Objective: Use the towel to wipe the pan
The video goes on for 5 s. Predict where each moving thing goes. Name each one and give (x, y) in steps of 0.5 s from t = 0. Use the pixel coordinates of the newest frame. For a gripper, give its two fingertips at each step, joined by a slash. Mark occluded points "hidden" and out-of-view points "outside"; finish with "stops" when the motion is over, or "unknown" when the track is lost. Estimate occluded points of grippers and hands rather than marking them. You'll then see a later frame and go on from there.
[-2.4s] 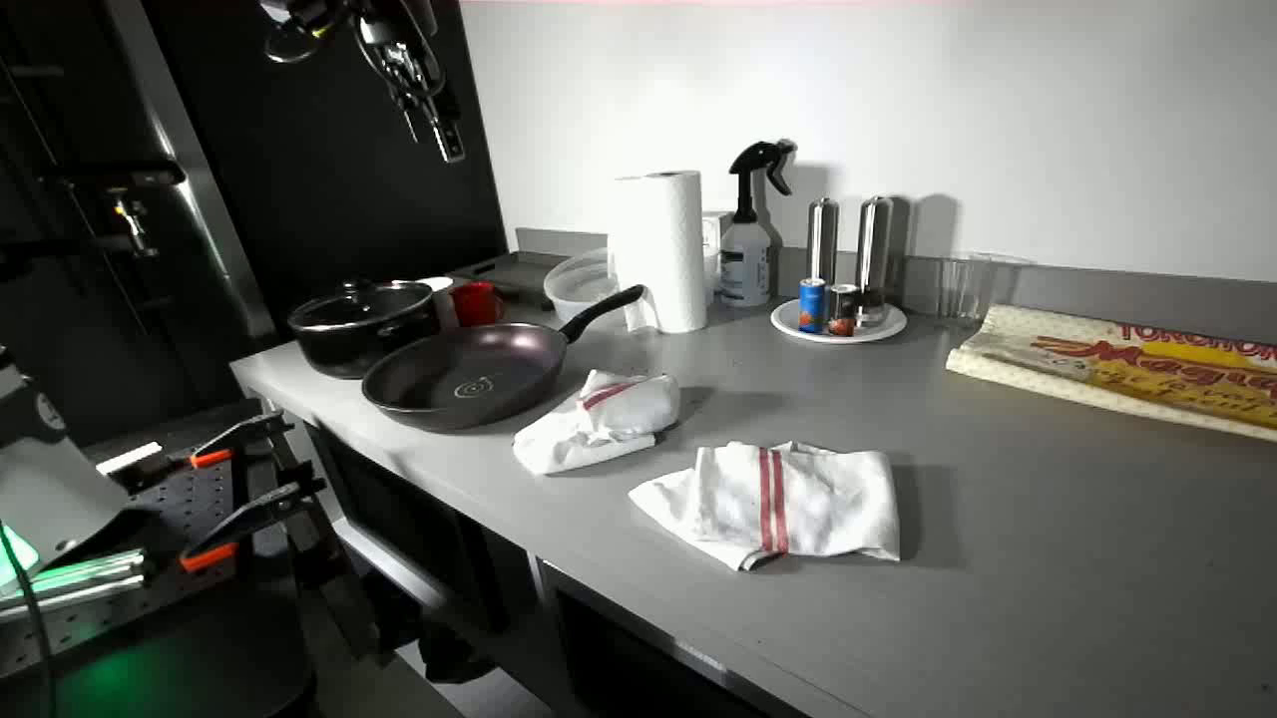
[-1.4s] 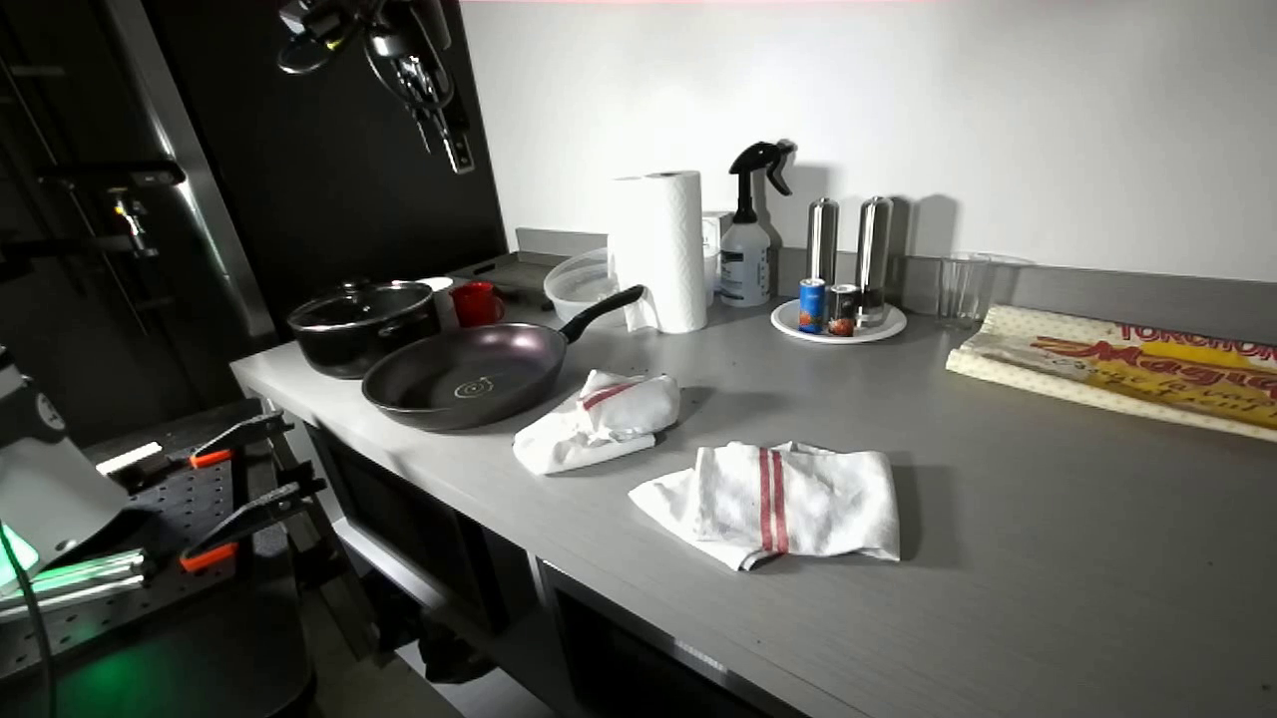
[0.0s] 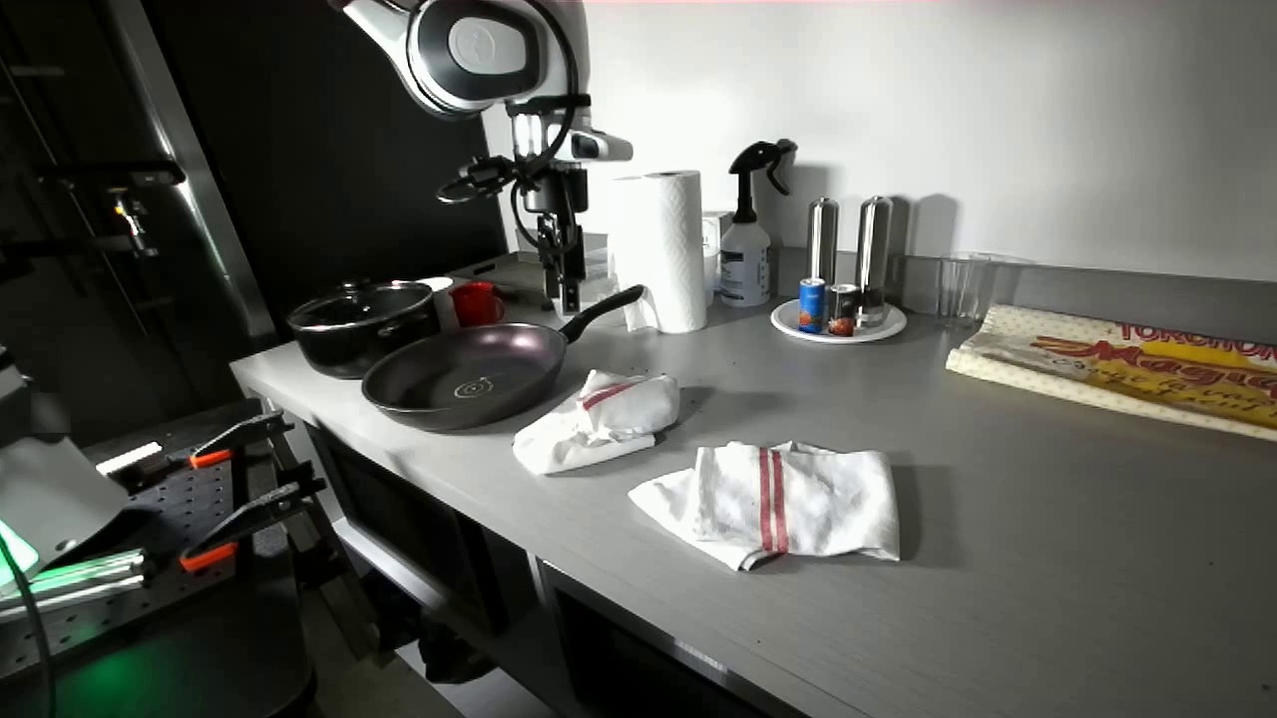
white towel with red stripes: (597, 421) (597, 421) (597, 421) (597, 421) (597, 423) (600, 419) (620, 386) (615, 320) (567, 277) (520, 289) (495, 321)
gripper: (574, 315)/(557, 300) (609, 357)/(593, 337) (624, 391)/(609, 365) (628, 415)/(613, 386) (624, 428)/(615, 406) (620, 416)/(619, 412) (635, 375)/(633, 371) (626, 298)/(623, 295) (577, 251)/(574, 248) (529, 260)/(526, 258) (502, 296)/(499, 294)

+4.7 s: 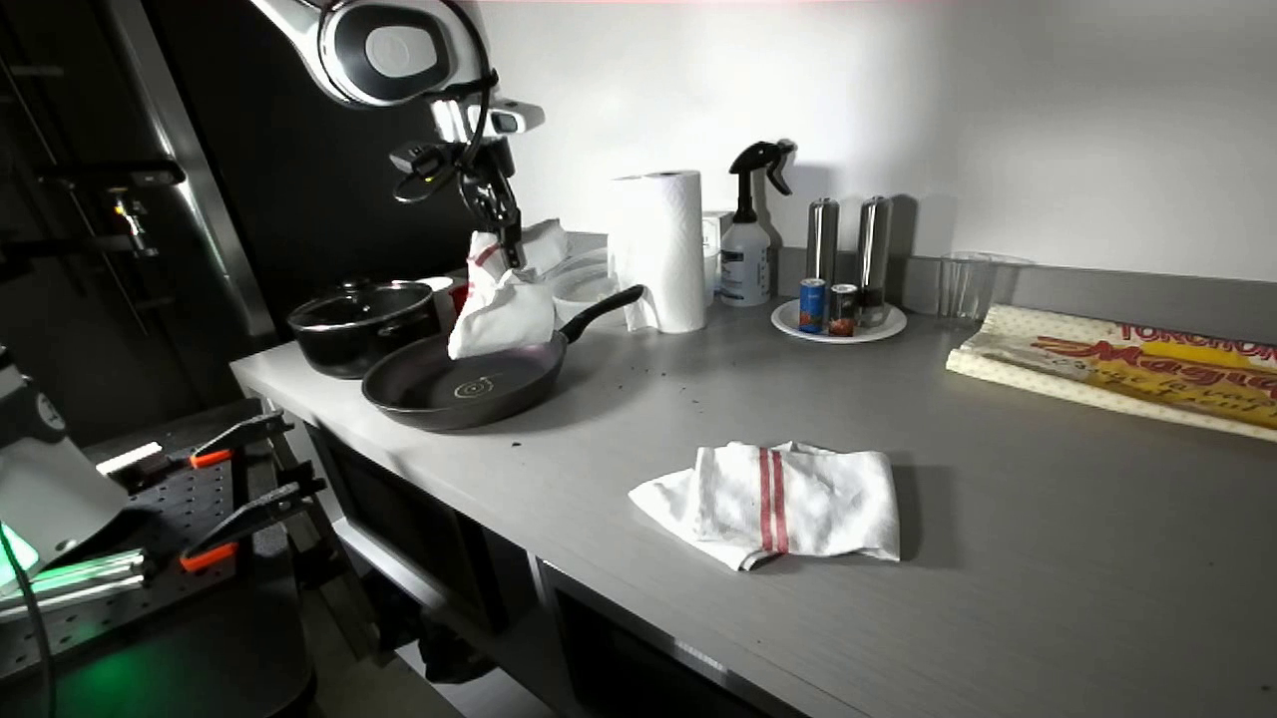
white towel with red stripes: (505, 295) (495, 330) (496, 358) (498, 373) (496, 376) (478, 375) (460, 373) (470, 375) (488, 378) (460, 381) (427, 381)
gripper: (517, 269)/(514, 267) (498, 313)/(495, 311) (504, 351)/(501, 349) (520, 372)/(517, 371) (523, 382)/(520, 380) (502, 374)/(499, 373) (476, 369)/(472, 369) (499, 376)/(495, 375) (520, 388)/(517, 386) (487, 386)/(483, 385) (438, 387)/(433, 386)

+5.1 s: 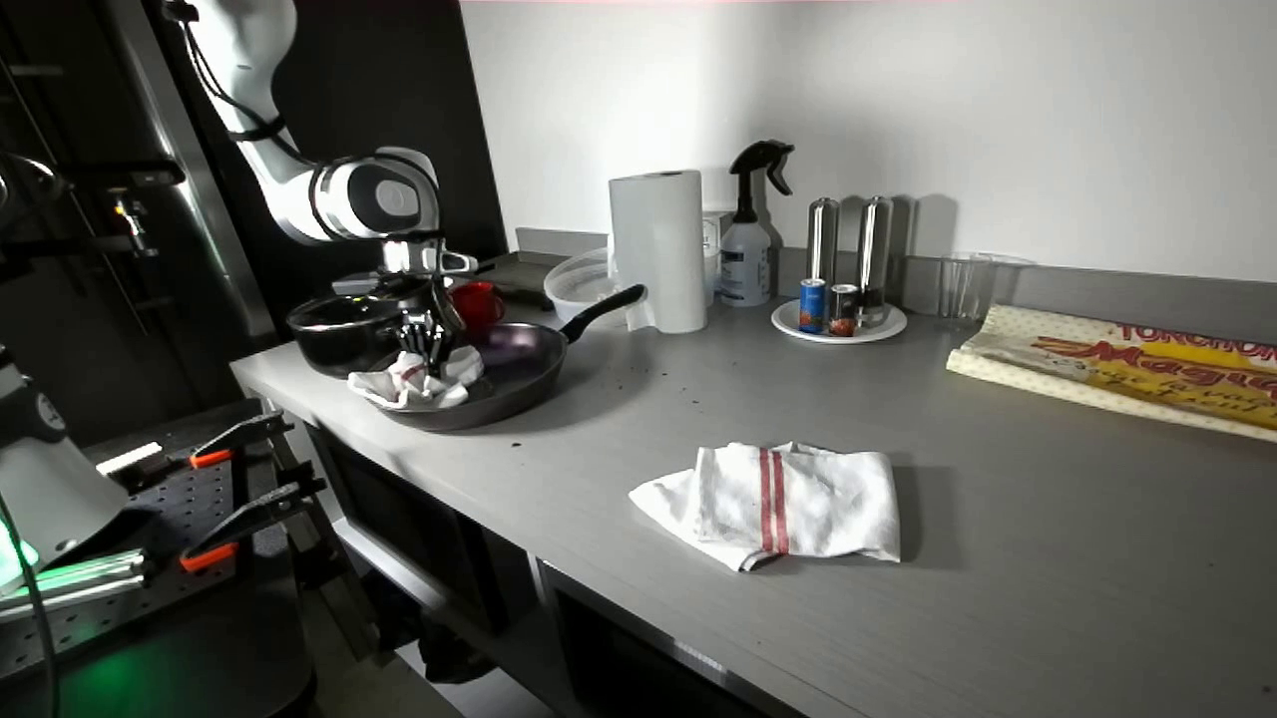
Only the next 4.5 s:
white towel with red stripes: (419, 381) (445, 383) (487, 366) (536, 313) (591, 294) (621, 326) (626, 369) (629, 395) stops
gripper: (437, 388)/(432, 388) (471, 395)/(467, 394) (505, 372)/(502, 371) (541, 289)/(539, 287) (606, 257)/(605, 254) (638, 319)/(638, 316) (645, 375)/(645, 371) (642, 386)/(644, 376) (642, 370)/(647, 349) (631, 337)/(638, 314)

